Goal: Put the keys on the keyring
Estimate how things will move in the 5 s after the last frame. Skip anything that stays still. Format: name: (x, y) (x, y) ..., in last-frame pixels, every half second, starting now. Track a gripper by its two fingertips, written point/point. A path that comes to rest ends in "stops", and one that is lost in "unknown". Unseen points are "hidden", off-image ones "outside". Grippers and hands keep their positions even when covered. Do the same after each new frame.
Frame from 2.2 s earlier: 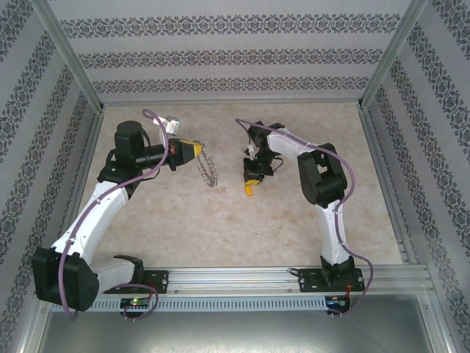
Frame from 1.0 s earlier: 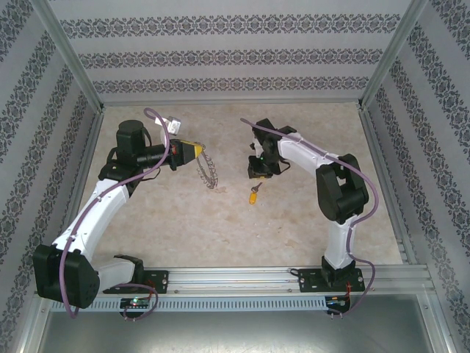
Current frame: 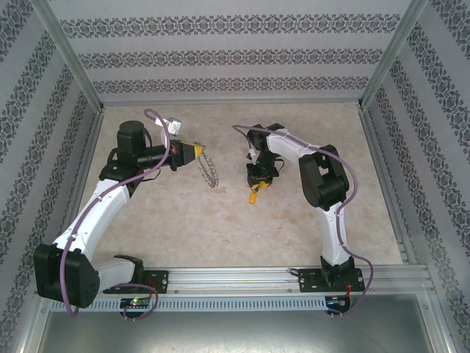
robot's right gripper: (254, 188)/(260, 188) (253, 189)/(258, 189) (254, 191)/(258, 191) (253, 192)/(257, 192) (251, 193)/(256, 193) stops

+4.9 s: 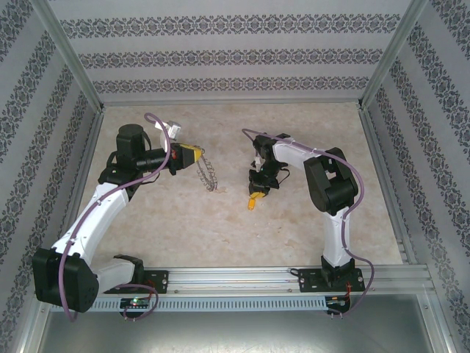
robot's left gripper: (201, 152)/(201, 152) (201, 152)/(201, 152) (201, 153)/(201, 153) (201, 152)/(201, 152) (201, 154)/(201, 154) (201, 155)/(201, 155) (201, 156)/(201, 156) (200, 156)/(200, 156) (200, 156)/(200, 156) (200, 157)/(200, 157) (206, 163)/(206, 163)

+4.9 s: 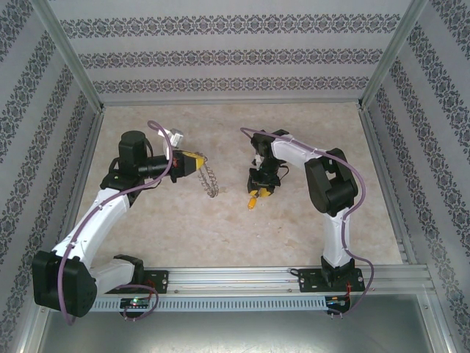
metal keyring with small rings: (208, 175) (213, 182) (219, 189) (219, 190) (218, 188) (217, 186) (217, 188) (216, 188) (218, 186) (223, 170) (227, 157)
key with yellow tag: (253, 200) (253, 200) (253, 200) (253, 200) (253, 200) (253, 200) (254, 199) (254, 197) (250, 171) (243, 147) (237, 135)
robot's left gripper: (203, 161)/(203, 161) (214, 173)/(214, 173) (214, 174)/(214, 174) (214, 175)/(214, 175) (214, 175)/(214, 175) (214, 175)/(214, 175) (214, 175)/(214, 175) (213, 176)/(213, 176) (214, 171)/(214, 171) (217, 146)/(217, 146) (223, 140)/(223, 140)
robot's right gripper: (253, 195)/(261, 196) (254, 198)/(261, 200) (254, 200)/(260, 201) (253, 198)/(259, 200) (255, 196)/(260, 198) (255, 194)/(259, 196) (256, 195)/(259, 196) (257, 195)/(258, 195) (249, 161)/(250, 161) (237, 137)/(237, 136) (235, 127)/(235, 127)

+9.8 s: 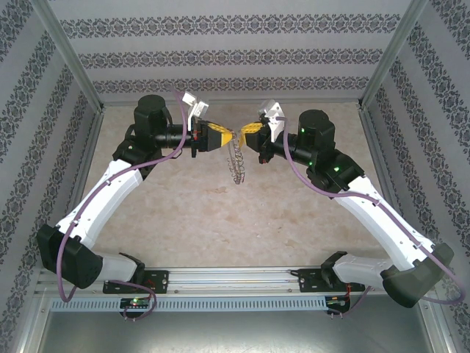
key with yellow tag: (242, 140) (239, 140) (232, 139) (233, 138) (234, 136) (234, 136) (234, 135) (237, 133) (239, 137) (236, 137) (233, 137)
robot's right gripper: (242, 131)/(242, 131) (238, 134)/(238, 133) (231, 134)/(231, 133) (234, 134)/(234, 134) (232, 132)/(232, 132) (232, 132)/(233, 131) (234, 130)/(234, 130) (236, 126)/(237, 125) (238, 133)/(238, 132) (233, 137)/(233, 136) (231, 134)/(232, 134)

